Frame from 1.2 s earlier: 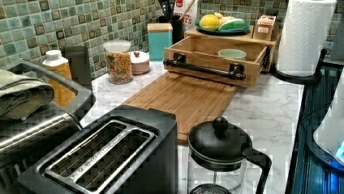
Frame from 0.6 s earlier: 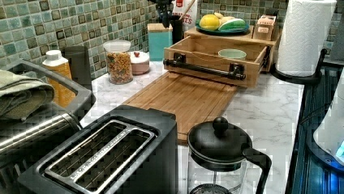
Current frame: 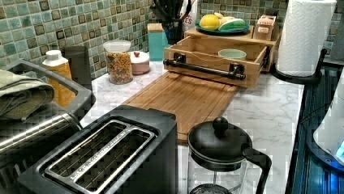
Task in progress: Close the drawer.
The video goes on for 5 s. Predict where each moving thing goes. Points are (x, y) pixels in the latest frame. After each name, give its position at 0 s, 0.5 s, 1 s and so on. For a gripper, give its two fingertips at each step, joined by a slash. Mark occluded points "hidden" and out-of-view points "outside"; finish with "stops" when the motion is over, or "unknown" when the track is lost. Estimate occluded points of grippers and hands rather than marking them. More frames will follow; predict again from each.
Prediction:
wooden drawer with black handle: (215, 60) (215, 60) (215, 60) (215, 60) (215, 60) (217, 59) (220, 56) (226, 52) (228, 50) stops
black robot gripper: (170, 44)/(174, 43) (165, 50)/(168, 49) (166, 64)/(170, 62) (168, 79)/(171, 77) (181, 88)/(184, 86) (193, 84)/(196, 83) (201, 75)/(204, 74) (209, 67)/(211, 66) (213, 62)/(216, 61) stops

